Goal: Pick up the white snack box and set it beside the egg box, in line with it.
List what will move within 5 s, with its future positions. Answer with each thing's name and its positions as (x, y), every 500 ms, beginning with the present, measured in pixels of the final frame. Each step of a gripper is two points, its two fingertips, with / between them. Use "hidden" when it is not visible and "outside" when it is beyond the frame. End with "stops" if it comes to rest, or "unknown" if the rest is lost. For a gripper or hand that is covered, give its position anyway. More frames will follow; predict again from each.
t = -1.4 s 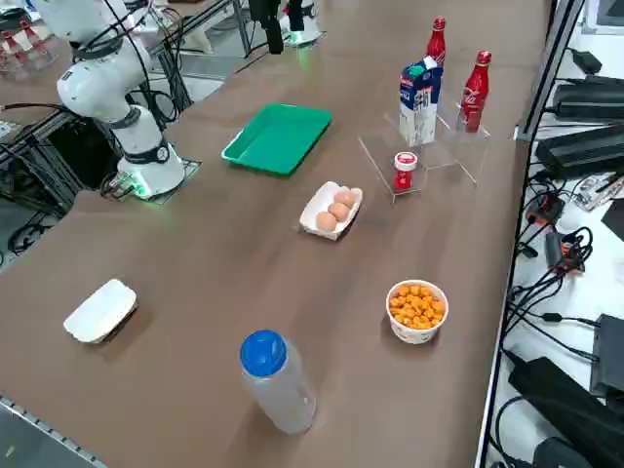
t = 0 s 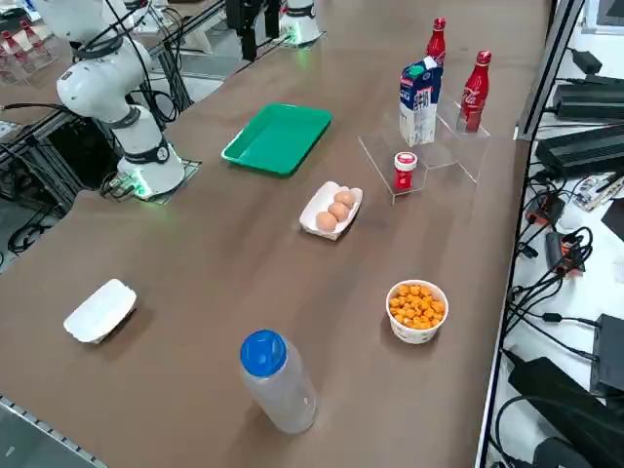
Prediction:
white snack box: (100, 311) (100, 311) (100, 311) (100, 311) (100, 311) (100, 311) (101, 311) (102, 312) (102, 312) (163, 279) (225, 246)
gripper: (249, 59)/(273, 38) (189, 89)/(224, 70) (141, 162)/(181, 140) (118, 249)/(153, 221) (106, 285)/(137, 256) (109, 299)/(139, 273) (113, 301)/(139, 279) (127, 297)/(133, 292) (128, 293)/(129, 293) (135, 258)/(135, 257) (230, 216)/(230, 216)

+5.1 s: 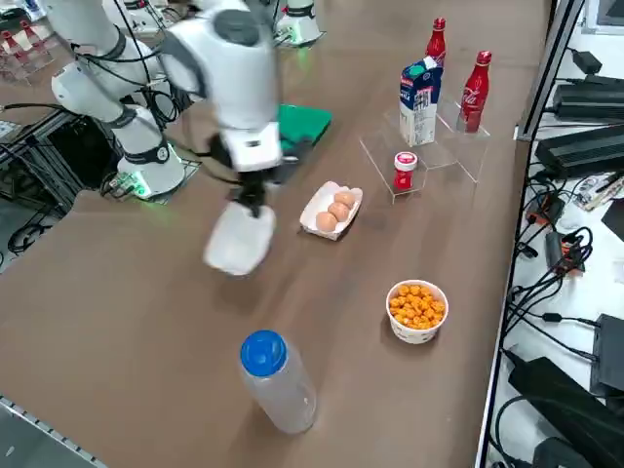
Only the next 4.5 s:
white snack box: (240, 238) (260, 251) (281, 263) (297, 273) (300, 274) stops
gripper: (256, 213)/(257, 213) (299, 238)/(299, 238) (303, 251)/(304, 251) (312, 255)/(313, 255) (314, 260)/(314, 259) (315, 261)/(318, 256) (309, 264)/(323, 243) (309, 231)/(327, 209) (308, 153)/(331, 127) (315, 76)/(334, 49)

